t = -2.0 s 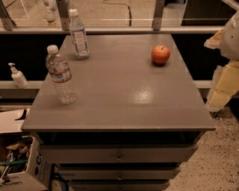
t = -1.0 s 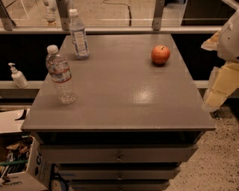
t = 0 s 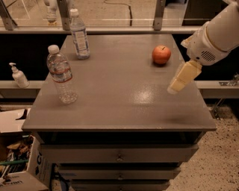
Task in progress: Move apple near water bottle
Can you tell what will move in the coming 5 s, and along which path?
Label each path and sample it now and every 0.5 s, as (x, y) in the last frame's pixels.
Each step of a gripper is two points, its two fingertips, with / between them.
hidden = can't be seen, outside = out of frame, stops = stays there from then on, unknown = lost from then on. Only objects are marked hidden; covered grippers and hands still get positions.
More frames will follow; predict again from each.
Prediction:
red apple: (161, 55) (161, 55) (161, 55) (161, 55) (161, 55) (161, 55) (161, 55) (160, 52) (159, 49) (153, 56) (148, 62)
robot gripper: (171, 91)/(182, 44) (166, 83)/(180, 42) (165, 79)/(180, 43) (164, 74)/(180, 42) (161, 69)/(179, 40) (157, 65)/(174, 42) (153, 63)/(162, 49) (153, 59)/(160, 46) (152, 56)/(158, 44) (148, 64)/(153, 51) (144, 71)/(149, 56)

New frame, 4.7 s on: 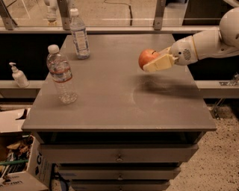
red apple: (149, 60) (148, 63) (137, 68) (118, 75) (105, 80) (95, 84) (85, 88) (85, 88) (89, 86) (91, 85) (93, 85)
robot gripper: (145, 69)/(150, 54) (143, 72)/(149, 57) (133, 78)/(138, 62) (114, 86)/(119, 69) (102, 92)/(106, 73) (92, 96)/(96, 77) (83, 100)/(86, 80) (84, 100)/(86, 80) (87, 98)/(90, 79) (89, 102)/(92, 73) (94, 105)/(97, 67)

